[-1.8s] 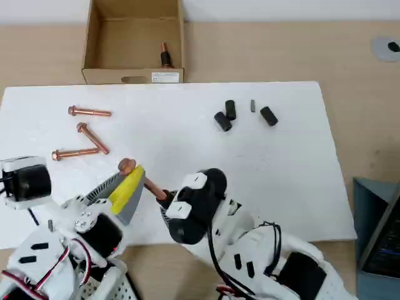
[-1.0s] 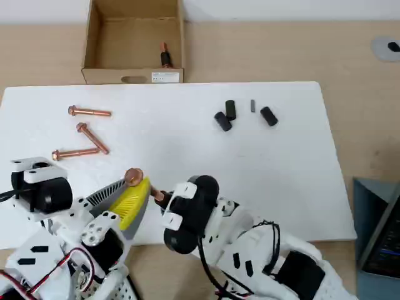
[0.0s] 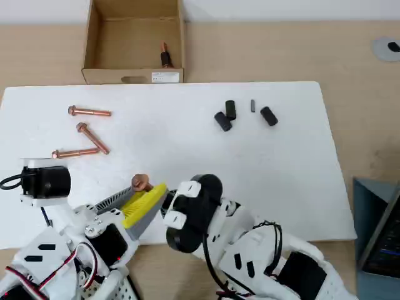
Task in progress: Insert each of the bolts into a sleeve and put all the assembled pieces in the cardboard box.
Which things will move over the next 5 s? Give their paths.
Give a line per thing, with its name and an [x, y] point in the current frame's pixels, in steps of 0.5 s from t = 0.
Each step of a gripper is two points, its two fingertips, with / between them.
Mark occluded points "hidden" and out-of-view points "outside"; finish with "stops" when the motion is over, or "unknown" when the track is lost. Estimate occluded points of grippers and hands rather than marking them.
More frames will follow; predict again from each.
copper bolt: [151, 191] [171, 194] [194, 171] [220, 141] hidden hidden hidden [143, 77] stops
black sleeve: [167, 199] [172, 196] [195, 172] [221, 142] hidden hidden hidden hidden hidden hidden hidden
left gripper: [138, 184]/[165, 184] [134, 176]/[152, 178] [115, 168]/[120, 169] [95, 165]/[100, 165] [90, 176]/[95, 176] [87, 179]/[92, 179] stops
right gripper: [162, 205]/[173, 193] [166, 201]/[178, 189] [190, 178]/[202, 168] [211, 136]/[225, 129] [193, 76]/[206, 70] [174, 52]/[186, 45] [156, 53]/[166, 47] [154, 69]/[164, 62] [154, 67]/[170, 56] [169, 71]/[186, 62] [197, 87]/[216, 80]

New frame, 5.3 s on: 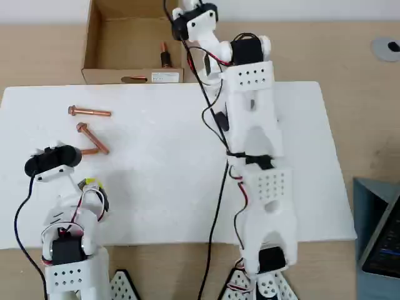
black sleeve: [223, 121] [223, 122] [224, 122] [224, 122] [223, 123] [218, 121] [211, 117] hidden hidden hidden hidden
left gripper: [87, 179]/[92, 179] [87, 179]/[92, 179] [87, 179]/[92, 179] [87, 179]/[92, 179] [87, 179]/[92, 179] [87, 179]/[92, 179] [87, 179]/[92, 179] [87, 179]/[92, 179] [87, 179]/[92, 179] [86, 179]/[91, 179] [79, 174]/[84, 172]
right gripper: [214, 97]/[233, 91] [216, 106]/[234, 98] [217, 115]/[235, 106] [219, 124]/[237, 114] [217, 125]/[231, 117] [212, 123]/[223, 116] [209, 120]/[221, 114] [220, 121]/[232, 116] [237, 132]/[250, 130] [262, 157]/[277, 158] [274, 170]/[289, 173]

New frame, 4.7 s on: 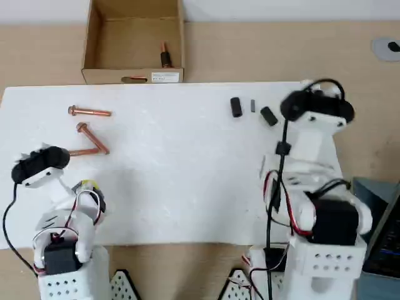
copper bolt: [93, 138] [93, 138] [93, 138] [93, 138] [93, 138] [93, 138] [93, 138] [92, 130] [92, 119] [93, 115] [96, 138]
copper bolt: [75, 153] [75, 153] [75, 153] [75, 153] [75, 153] [75, 153] [75, 154] [75, 157] [75, 161] [75, 164] hidden
left gripper: [83, 181]/[88, 181] [76, 169]/[81, 167] [73, 145]/[78, 141] [77, 139]/[82, 134] [81, 135]/[87, 127] [84, 137]/[94, 124] [85, 140]/[94, 130] [85, 132]/[92, 123] [85, 120]/[91, 112] [85, 114]/[92, 108] [88, 134]/[96, 127]
right gripper: [271, 166]/[286, 168] [276, 172]/[291, 176] [277, 173]/[292, 177] [277, 173]/[292, 177] [277, 173]/[292, 177] [277, 173]/[292, 177] [277, 173]/[292, 177] [277, 173]/[292, 177] [278, 173]/[293, 176] [277, 173]/[292, 176] [274, 172]/[289, 172]

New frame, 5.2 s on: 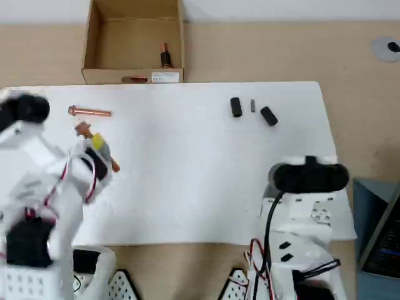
copper bolt: [97, 148] [96, 154] [107, 152] [124, 152] [145, 161] [156, 169] [163, 174] [166, 179] [169, 184] [169, 184] hidden
black sleeve: hidden hidden [201, 175] [187, 184] [180, 191] [179, 193] stops
left gripper: [89, 141]/[98, 134] [85, 149]/[96, 142] [94, 148]/[106, 140] [111, 146]/[125, 140] [132, 154]/[146, 149] [144, 161]/[158, 158] [152, 168]/[166, 165] [156, 174]/[172, 173] [160, 180]/[176, 179] [159, 176]/[177, 177] [154, 167]/[171, 170]
right gripper: [273, 172]/[288, 171] [227, 172]/[241, 166] [196, 183]/[208, 172] [182, 191]/[194, 180] [175, 197]/[187, 185] [174, 199]/[185, 187] stops

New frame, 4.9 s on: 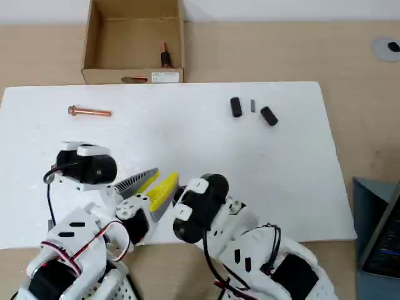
copper bolt: hidden [177, 193] [194, 174] [215, 150] hidden hidden hidden hidden hidden hidden [145, 69]
black sleeve: [179, 195] [179, 194] [195, 176] [215, 153] hidden hidden hidden hidden hidden hidden hidden
left gripper: [157, 169]/[177, 172] [139, 159]/[146, 160] [119, 166]/[124, 166] [99, 177]/[104, 177] [95, 180]/[100, 180] stops
right gripper: [174, 201]/[186, 189] [174, 201]/[186, 189] [189, 182]/[202, 172] [208, 159]/[222, 150] [190, 121]/[203, 112] [163, 79]/[174, 71] [145, 59]/[155, 51] [143, 69]/[153, 61] [142, 70]/[156, 58] [141, 67]/[158, 53] [153, 69]/[170, 56]

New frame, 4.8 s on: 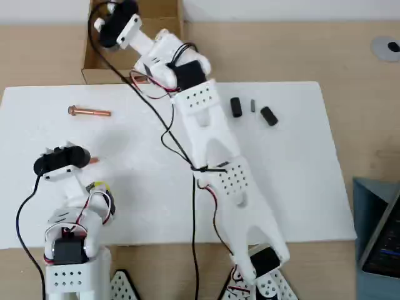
left gripper: [96, 182]/[101, 182] [96, 182]/[101, 182] [96, 182]/[101, 182] [96, 182]/[101, 182] [96, 182]/[101, 182] [96, 182]/[101, 182] [96, 182]/[101, 182] [96, 182]/[101, 182] [95, 180]/[100, 180] [92, 176]/[97, 176] [90, 172]/[95, 172]
right gripper: [140, 66]/[157, 52] [173, 73]/[191, 63] [206, 80]/[225, 74] [225, 91]/[244, 87] [225, 106]/[243, 103] [227, 109]/[244, 107] [227, 110]/[242, 108] [226, 110]/[239, 108] [235, 117]/[248, 116] [250, 128]/[264, 127] [265, 139]/[280, 139]

